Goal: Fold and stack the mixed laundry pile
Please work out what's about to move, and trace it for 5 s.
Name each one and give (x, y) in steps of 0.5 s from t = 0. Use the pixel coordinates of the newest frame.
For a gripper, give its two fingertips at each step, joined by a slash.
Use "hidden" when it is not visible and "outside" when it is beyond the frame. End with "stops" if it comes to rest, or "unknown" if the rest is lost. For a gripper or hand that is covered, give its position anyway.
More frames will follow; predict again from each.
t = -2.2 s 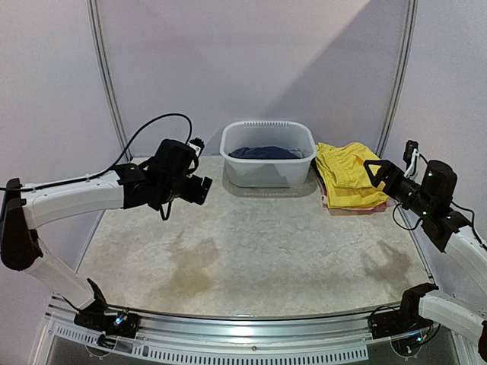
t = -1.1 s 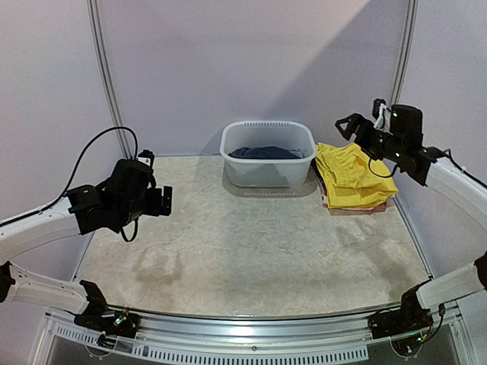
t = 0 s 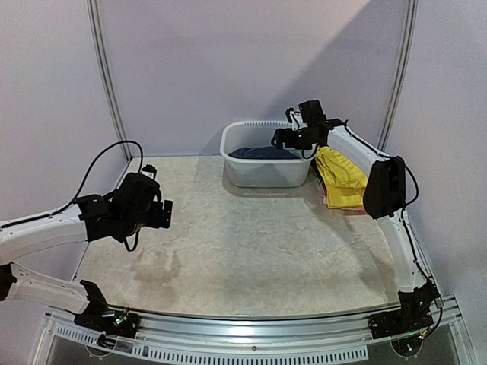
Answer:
robot's left gripper: (137, 202)/(168, 207) (156, 195)/(186, 201) (172, 189)/(200, 194) (174, 197)/(201, 202) (172, 200)/(200, 204) (166, 203)/(194, 207) (163, 204)/(191, 209) (167, 210)/(194, 216) (176, 210)/(202, 217) (175, 208)/(202, 215) (193, 169)/(219, 174)
robot's right gripper: (273, 142)/(293, 143) (268, 149)/(285, 152) (269, 158)/(284, 161) (264, 173)/(275, 176) (268, 181)/(268, 181) (266, 139)/(267, 139) (266, 120)/(280, 124) (273, 156)/(293, 159) (277, 153)/(295, 162) (273, 152)/(281, 158) (279, 165)/(280, 166)

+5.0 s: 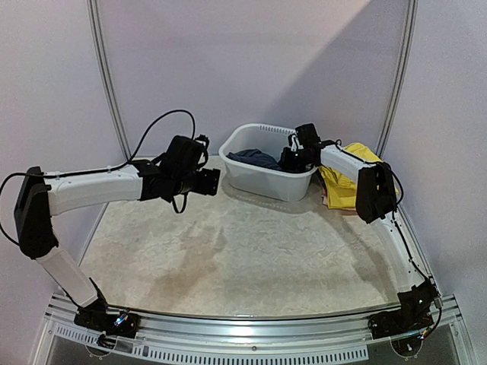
navy printed tank top: (262, 160) (268, 161) (271, 161) (270, 160) (268, 152) (265, 135) (246, 115) (230, 116) (218, 148) (185, 219) (170, 250)
robot's left gripper: (191, 173)/(217, 179) (243, 130)/(264, 135) (249, 148)/(267, 154) (244, 155)/(261, 161) (234, 154)/(252, 160) (213, 144)/(234, 151) (204, 151)/(228, 161) (190, 146)/(212, 153) (180, 143)/(181, 143) (156, 176)/(176, 182) (143, 188)/(176, 197)
robot's right gripper: (278, 165)/(279, 165) (280, 141)/(286, 142) (277, 136)/(294, 139) (275, 157)/(294, 159) (277, 155)/(279, 155) (259, 99)/(261, 99) (233, 68)/(235, 68) (213, 65)/(215, 64) (244, 72)/(248, 71) (261, 188)/(291, 179) (262, 188)/(284, 187)

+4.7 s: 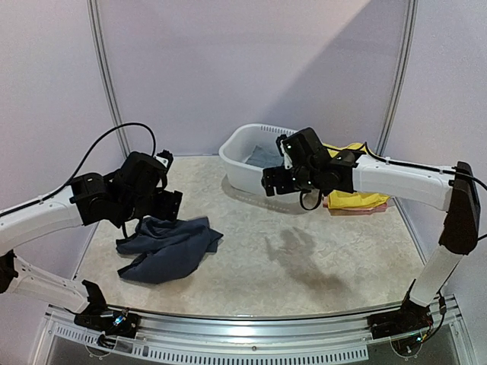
navy printed tank top: (170, 249) (170, 250) (170, 250) (170, 250) (170, 249) (168, 245) (158, 241) (154, 240) (154, 241) (186, 229) (221, 215)
white plastic laundry basket: (270, 162) (270, 160) (277, 152) stops
light blue denim garment: (278, 162) (275, 160) (278, 151) stops
robot's left gripper: (153, 191)/(180, 201) (143, 191)/(175, 200) (136, 199)/(168, 207) (129, 215)/(150, 216) (141, 217)/(155, 217) (148, 213)/(148, 213) (102, 176)/(102, 176) (94, 187)/(94, 187) (95, 188)/(95, 188) (100, 184)/(100, 184) (92, 178)/(92, 178)
robot's right gripper: (263, 182)/(293, 178) (262, 188)/(282, 189) (278, 169)/(295, 172) (274, 176)/(291, 178) (262, 175)/(279, 175) (258, 194)/(276, 193) (229, 211)/(243, 209) (211, 231)/(223, 230) (214, 233)/(214, 233) (253, 175)/(253, 175) (304, 145)/(305, 144)

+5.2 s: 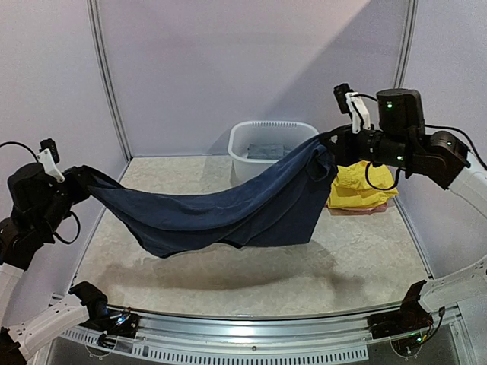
navy printed tank top: (234, 210) (249, 218) (251, 223) (250, 224) (250, 224) (250, 223) (248, 222) (235, 215) (207, 206) (212, 219) (222, 235)
robot's left gripper: (86, 170)/(86, 170) (122, 149)/(122, 149) (146, 194)/(153, 192) (138, 207)/(162, 204) (154, 253)/(173, 252) (166, 259)/(178, 257) (168, 235)/(168, 235) (108, 174)/(108, 174) (63, 153)/(63, 153) (112, 162)/(112, 162) (128, 195)/(128, 195)
robot's right gripper: (321, 139)/(321, 139) (322, 141)/(323, 141) (310, 179)/(311, 179) (310, 176)/(310, 176) (310, 179)/(310, 179) (308, 181)/(308, 181) (308, 184)/(309, 184) (311, 170)/(312, 170) (334, 154)/(335, 154) (307, 168)/(307, 168) (291, 193)/(292, 193)

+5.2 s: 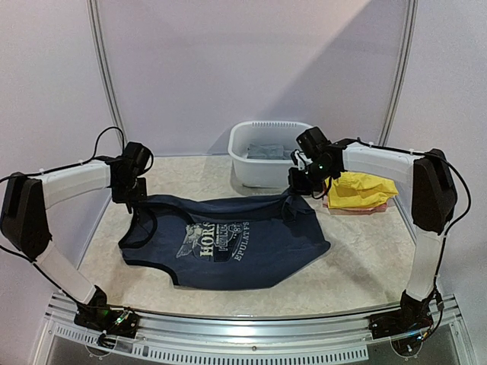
navy printed tank top: (225, 240) (225, 240) (225, 240) (225, 240) (225, 240) (225, 240) (225, 240) (225, 240) (225, 240) (222, 238) (216, 234)
robot's left gripper: (131, 196)/(131, 196) (124, 204)/(153, 202) (148, 229)/(168, 230) (193, 244)/(210, 253) (160, 253)/(179, 257) (160, 268)/(177, 271) (206, 253)/(221, 263) (263, 263)/(273, 278) (277, 275)/(282, 285) (281, 276)/(281, 276) (261, 239)/(261, 239)
robot's right gripper: (290, 192)/(291, 192) (282, 179)/(303, 181) (309, 212)/(333, 214) (314, 253)/(332, 255) (309, 253)/(323, 255) (305, 252)/(313, 252) (308, 244)/(324, 245) (316, 250)/(328, 251) (320, 251)/(326, 251) (320, 243)/(321, 243) (301, 219)/(304, 220)

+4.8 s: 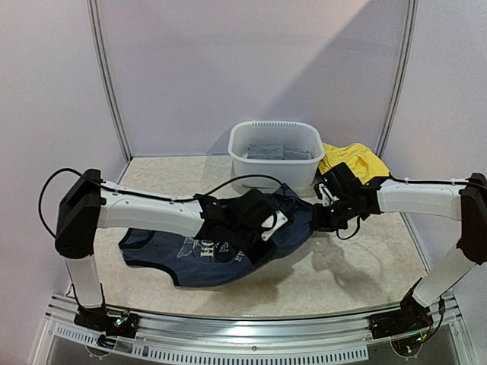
navy printed tank top: (218, 235) (215, 233) (215, 233) (215, 233) (215, 233) (219, 234) (227, 236) (230, 239) (233, 241) (236, 242) (239, 241)
robot's left gripper: (272, 252)/(272, 252) (251, 234)/(252, 234) (237, 236)/(245, 238) (202, 231)/(214, 234) (181, 233)/(194, 236) (160, 237)/(175, 238) (145, 256)/(161, 256) (141, 260)/(159, 260) (134, 265)/(151, 261) (148, 255)/(148, 255) (140, 244)/(140, 244)
robot's right gripper: (312, 226)/(313, 227) (295, 208)/(305, 209) (300, 232)/(313, 234) (294, 236)/(304, 240) (296, 238)/(300, 240) (313, 234)/(313, 234) (343, 256)/(343, 256) (344, 271)/(345, 271) (344, 271)/(345, 271) (345, 272)/(345, 272) (350, 266)/(350, 266)

